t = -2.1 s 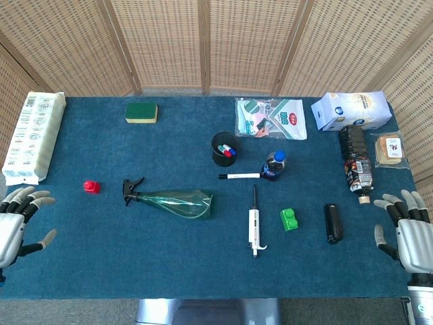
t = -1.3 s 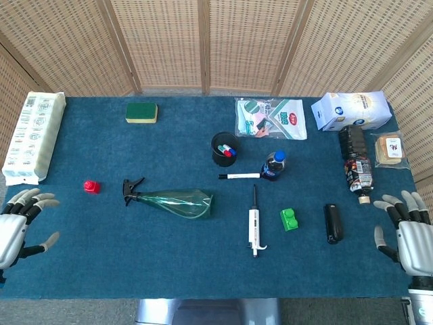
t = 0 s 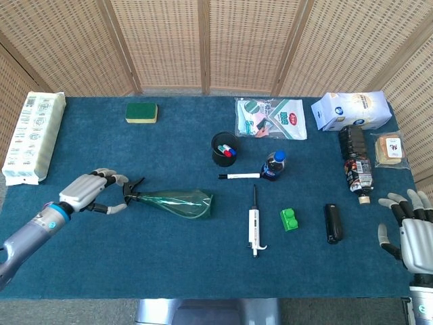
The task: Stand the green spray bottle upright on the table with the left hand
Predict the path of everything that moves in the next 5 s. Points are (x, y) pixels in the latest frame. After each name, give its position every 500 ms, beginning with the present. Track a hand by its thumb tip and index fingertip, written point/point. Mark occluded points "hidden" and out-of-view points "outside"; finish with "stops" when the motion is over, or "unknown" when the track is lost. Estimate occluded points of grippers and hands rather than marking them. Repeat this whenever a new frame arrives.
green spray bottle: (173, 202) (173, 202) (173, 202) (173, 203) (170, 212) (164, 225) (164, 225) (164, 225) (164, 222) (163, 205) (153, 185)
left robot hand: (126, 206)/(128, 181) (145, 202)/(148, 179) (163, 201)/(165, 181) (171, 206)/(172, 190) (166, 211)/(168, 195) (155, 214)/(157, 198) (168, 240)/(179, 221) (183, 277)/(195, 261) (202, 277)/(211, 265) (205, 242)/(211, 230) (183, 204)/(185, 191)
right robot hand: (382, 225)/(379, 200) (387, 223)/(384, 200) (393, 226)/(390, 201) (396, 227)/(394, 202) (394, 228)/(393, 203) (391, 228)/(388, 203) (392, 229)/(390, 205) (396, 232)/(394, 207) (404, 236)/(403, 211) stops

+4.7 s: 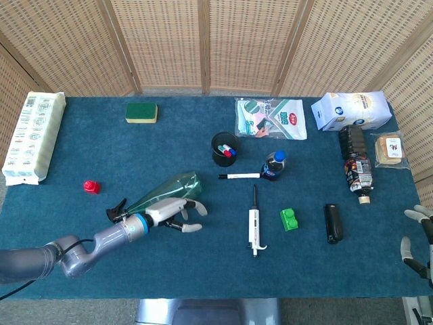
green spray bottle: (160, 196) (148, 178) (147, 176) (149, 177) (150, 177) (150, 177) (150, 177) (150, 177) (150, 177) (157, 173) (159, 173)
left robot hand: (201, 227)/(206, 214) (171, 189)/(171, 175) (154, 170)/(154, 148) (125, 197)/(143, 165) (119, 206)/(141, 174) (121, 207)/(147, 181) (127, 209)/(157, 189) (130, 211)/(161, 197) (132, 212)/(163, 198) (146, 211)/(175, 192) (166, 213)/(196, 185)
right robot hand: (406, 237)/(405, 212) (403, 235)/(402, 210) (400, 234)/(400, 209) (392, 232)/(390, 206) (390, 230)/(388, 205) (390, 231)/(388, 205) (390, 232)/(388, 205) (389, 231)/(387, 204) (389, 232)/(388, 205) (392, 234)/(392, 207) (398, 237)/(398, 209)

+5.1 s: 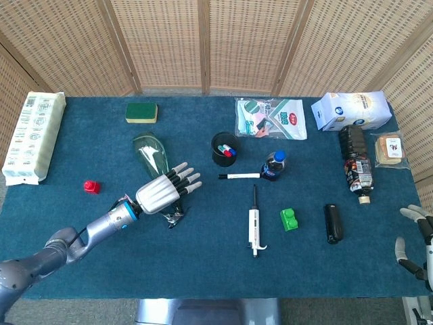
green spray bottle: (158, 173) (159, 173) (159, 173) (157, 172) (154, 171) (154, 172) (144, 173) (141, 171) (159, 165) (152, 168) (152, 176)
left robot hand: (170, 213)/(201, 183) (156, 211)/(186, 186) (161, 209)/(186, 188) (163, 206)/(186, 188) (164, 201)/(186, 185) (160, 201)/(182, 187) (161, 195)/(178, 184) (159, 190)/(177, 175) (169, 173)/(172, 154) (145, 167)/(146, 150) (143, 171)/(146, 155)
right robot hand: (400, 238)/(400, 210) (394, 236)/(394, 209) (399, 238)/(400, 210) (402, 238)/(404, 210) (405, 239)/(407, 210) (406, 239)/(409, 210) (408, 239)/(411, 210) (409, 240)/(412, 211) (400, 239)/(402, 210) (392, 236)/(392, 208) (393, 237)/(394, 208)

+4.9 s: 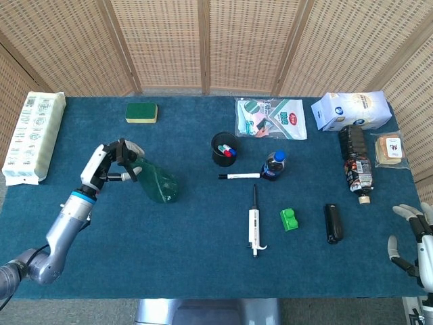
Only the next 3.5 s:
green spray bottle: (150, 175) (159, 180) (163, 183) (169, 187) (174, 189) stops
left robot hand: (141, 169)/(143, 154) (152, 177)/(155, 159) (157, 182)/(160, 159) (154, 187)/(155, 151) (147, 189)/(145, 144) (134, 191)/(131, 144) (99, 205)/(97, 163) (57, 222)/(52, 186)
right robot hand: (392, 236)/(393, 208) (396, 238)/(397, 209) (398, 239)/(400, 210) (398, 238)/(400, 209) (397, 236)/(398, 208) (394, 234)/(395, 205) (390, 225)/(388, 197) (391, 221)/(387, 197)

